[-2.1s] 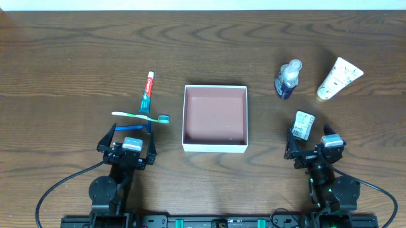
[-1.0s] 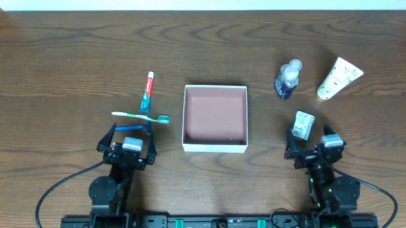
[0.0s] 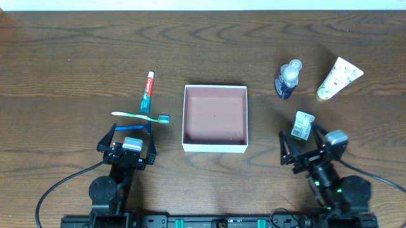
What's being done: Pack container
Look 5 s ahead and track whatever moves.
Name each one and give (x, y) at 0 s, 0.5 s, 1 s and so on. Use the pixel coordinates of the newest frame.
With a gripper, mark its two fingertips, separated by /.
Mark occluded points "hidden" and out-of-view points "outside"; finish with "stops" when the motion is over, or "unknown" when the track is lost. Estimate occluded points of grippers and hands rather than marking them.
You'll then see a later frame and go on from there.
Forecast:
white lotion tube: (338, 79) (338, 79) (337, 77) (336, 76) (335, 74) (333, 73) (333, 74) (331, 76) (316, 69) (275, 70) (212, 80)
robot's right gripper: (282, 132)/(312, 123) (315, 62)/(355, 64) (358, 52)/(392, 68) (347, 59)/(369, 66) (347, 63)/(357, 65) (340, 59)/(350, 61) (340, 61)/(340, 61) (355, 58)/(355, 58) (366, 54)/(366, 54) (274, 55)/(274, 55) (213, 69)/(213, 69)

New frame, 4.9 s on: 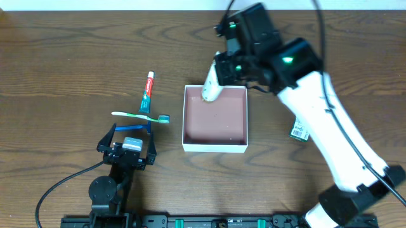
white lotion tube: (214, 79) (201, 83) (195, 84) (195, 84) (196, 84) stops
robot's right gripper: (217, 67)/(217, 67) (200, 72)/(200, 72) (191, 79)/(191, 79) (193, 77)/(193, 77) (192, 77)/(195, 77) (188, 77)/(204, 76) (186, 70)/(208, 68) (250, 55)/(275, 56) (299, 58)/(321, 64) (284, 60)/(305, 65) (282, 67)/(299, 72)

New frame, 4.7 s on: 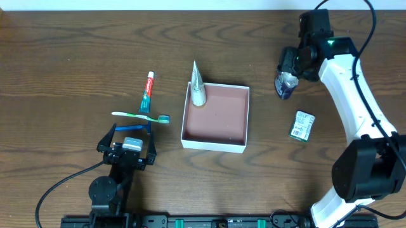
blue soap pump bottle: (287, 80) (287, 80) (286, 79) (287, 79) (264, 89) (242, 96) (229, 90) (221, 85) stops
robot's right gripper: (282, 66)/(302, 71) (283, 65)/(298, 68) (287, 64)/(295, 65) (285, 66)/(293, 66) (274, 57)/(282, 55) (236, 68)/(240, 66) (221, 65)/(225, 63) (208, 67)/(212, 64) (208, 69)/(212, 67) stops

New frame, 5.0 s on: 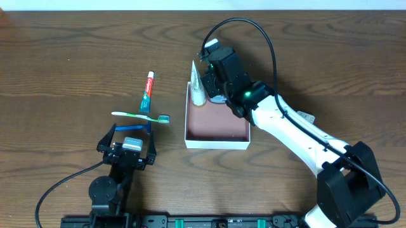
robot's right gripper: (208, 70)/(213, 67) (208, 72)/(212, 70) (203, 74)/(217, 67) (203, 67)/(220, 58) (232, 76)/(254, 68) (255, 100)/(275, 98) (295, 95)/(323, 104) (295, 101)/(321, 112) (299, 98)/(323, 112) (292, 123)/(314, 137) (295, 119)/(309, 127)

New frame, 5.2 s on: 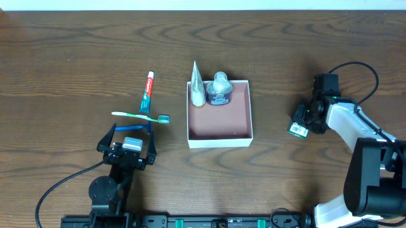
green and white soap bar pack: (301, 124) (298, 122) (291, 123) (271, 91) (248, 84) (240, 94) (237, 106) (235, 117) stops
robot's right gripper: (295, 118)/(307, 124) (291, 118)/(303, 122) (285, 122)/(297, 125) (268, 80)/(279, 82) (237, 79)/(248, 80) (235, 86)/(247, 89) (231, 85)/(250, 89) (233, 93)/(251, 96) (253, 118)/(272, 120) (271, 118)/(295, 122) (304, 107)/(331, 120)

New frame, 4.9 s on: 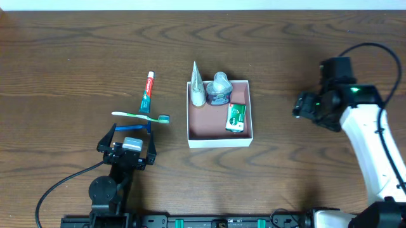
robot's left gripper: (120, 120)/(155, 130) (120, 120)/(155, 130) (120, 120)/(155, 130) (121, 126)/(154, 130) (120, 93)/(153, 93) (132, 73)/(161, 78) (134, 74)/(161, 80) (139, 78)/(160, 83) (145, 80)/(154, 82) (146, 81)/(158, 84) (153, 82)/(153, 82)
robot's right gripper: (299, 110)/(325, 121) (309, 105)/(338, 121) stops

